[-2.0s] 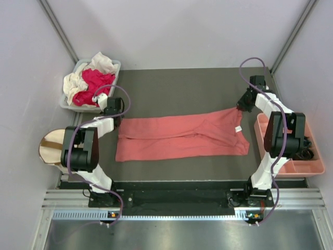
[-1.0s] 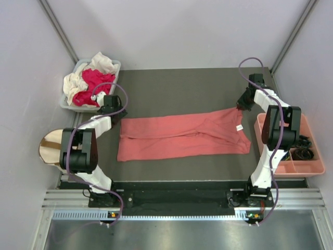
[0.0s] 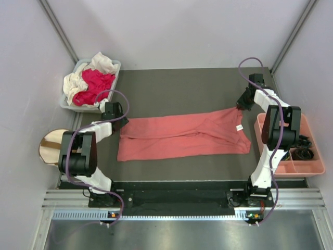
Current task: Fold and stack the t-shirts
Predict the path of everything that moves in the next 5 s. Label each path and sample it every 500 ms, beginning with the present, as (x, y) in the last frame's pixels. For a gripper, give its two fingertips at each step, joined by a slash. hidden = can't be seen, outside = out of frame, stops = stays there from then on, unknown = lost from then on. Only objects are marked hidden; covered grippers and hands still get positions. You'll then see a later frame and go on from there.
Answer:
salmon red t-shirt: (186, 135) (186, 135) (186, 135) (186, 135) (186, 134) (186, 132) (187, 130) (187, 127) (188, 125) stops
robot's left gripper: (119, 126)/(125, 121) (119, 125)/(125, 120) (121, 127)/(125, 124) (122, 123)/(122, 123) (120, 118)/(120, 118) (120, 119)/(120, 119) (120, 114)/(120, 114) (120, 111)/(120, 111) (113, 118)/(124, 109) (113, 117)/(125, 108) (125, 124)/(136, 117)
robot's right gripper: (239, 108)/(239, 108) (238, 108)/(238, 108) (238, 108)/(238, 108) (238, 108)/(238, 108) (238, 106)/(238, 106) (240, 104)/(240, 104) (241, 106)/(241, 106) (241, 102)/(241, 102) (242, 95)/(248, 99) (237, 87)/(246, 94) (221, 101)/(231, 106)

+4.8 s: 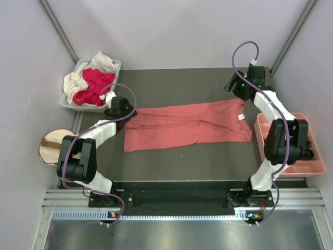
robot's left gripper: (121, 119)/(133, 112) (124, 126)/(135, 120) (126, 127)/(132, 123) (129, 125)/(129, 124) (128, 122)/(128, 122) (127, 123)/(127, 123) (125, 133)/(128, 132) (117, 133)/(131, 124) (117, 119)/(129, 112) (152, 98)/(167, 97) (185, 95)/(196, 100)
robot's right gripper: (226, 89)/(236, 94) (218, 111)/(228, 116) (218, 116)/(228, 121) (218, 116)/(228, 121) (218, 116)/(228, 121) (217, 116)/(227, 121) (216, 116)/(226, 121) (217, 117)/(227, 122) (220, 114)/(231, 120) (222, 128)/(232, 134) (223, 138)/(234, 145)

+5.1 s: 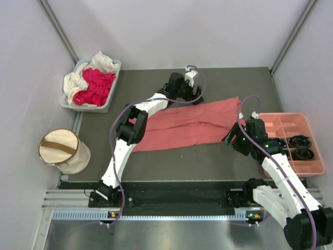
salmon red t-shirt: (189, 126) (189, 126) (189, 126) (189, 126) (183, 121) (168, 114) (161, 113) (158, 114) (155, 115) (164, 122) (176, 130)
robot's left gripper: (193, 94)/(203, 100) (199, 100)/(208, 108) (203, 103)/(209, 109) (207, 108)/(207, 108) (198, 99)/(198, 99) (167, 86)/(167, 86) (159, 87)/(159, 87) (152, 87)/(152, 87) (150, 88)/(150, 88) (151, 92)/(151, 92) (159, 102)/(159, 102)
robot's right gripper: (223, 140)/(234, 147) (224, 142)/(235, 149) (224, 142)/(236, 149) (225, 142)/(236, 149) (224, 143)/(235, 151) (198, 146)/(210, 151) (164, 139)/(175, 143) (156, 138)/(163, 140) (159, 138)/(159, 138) (184, 142)/(184, 142) (201, 147)/(201, 147)

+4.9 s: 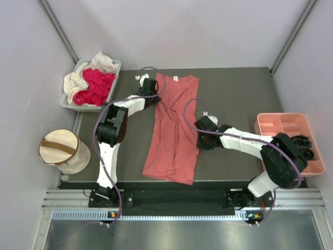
salmon red t-shirt: (173, 129) (185, 134) (186, 134) (186, 134) (186, 134) (186, 134) (186, 134) (186, 133) (186, 129) (188, 126) (188, 126)
robot's left gripper: (158, 100)/(158, 100) (163, 109)/(163, 109) (159, 109)/(164, 107) (155, 107)/(170, 102) (147, 103)/(161, 98) (151, 96)/(162, 91) (157, 93)/(166, 90) (164, 91)/(164, 91) (166, 87)/(166, 87) (160, 83)/(170, 78) (152, 92)/(162, 86)
robot's right gripper: (199, 147)/(199, 147) (212, 147)/(212, 147) (207, 147)/(217, 148) (200, 124)/(211, 125) (198, 102)/(208, 105) (196, 91)/(204, 96) (192, 89)/(198, 93) (194, 93)/(194, 93) (200, 89)/(200, 89) (205, 81)/(209, 85) (210, 88)/(215, 94)

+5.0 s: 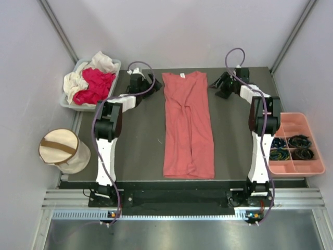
robot's left gripper: (152, 92)/(162, 86) (152, 124)/(166, 118) (144, 144)/(159, 138) (146, 144)/(161, 139) (146, 144)/(161, 139) (145, 144)/(161, 139) (145, 144)/(161, 139) (145, 144)/(161, 139) (146, 144)/(162, 140) (151, 138)/(168, 136) (153, 136)/(170, 135)
robot's right gripper: (210, 88)/(215, 94) (205, 122)/(214, 127) (199, 137)/(210, 138) (187, 141)/(195, 139) (186, 144)/(191, 143) (185, 146)/(189, 146) (185, 147)/(185, 147) (188, 145)/(188, 145) (191, 147)/(191, 147) stops

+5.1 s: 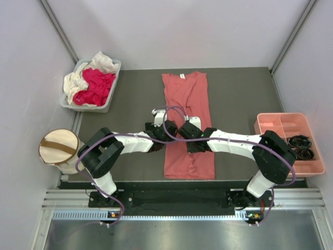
robot's left gripper: (153, 136)/(170, 135) (153, 137)/(169, 135) (153, 137)/(169, 135) (142, 150)/(159, 149) (146, 156)/(164, 156) (151, 163)/(169, 164) (149, 165)/(167, 166) (147, 167)/(164, 167) (145, 168)/(163, 167) stops
robot's right gripper: (192, 148)/(192, 148) (194, 145)/(194, 145) (195, 147)/(201, 147) (198, 143)/(206, 143) (199, 146)/(208, 146) (202, 129)/(211, 130) (179, 105)/(188, 104) (174, 97)/(184, 94) (171, 101)/(181, 95) (172, 103)/(181, 98) (177, 100)/(177, 100)

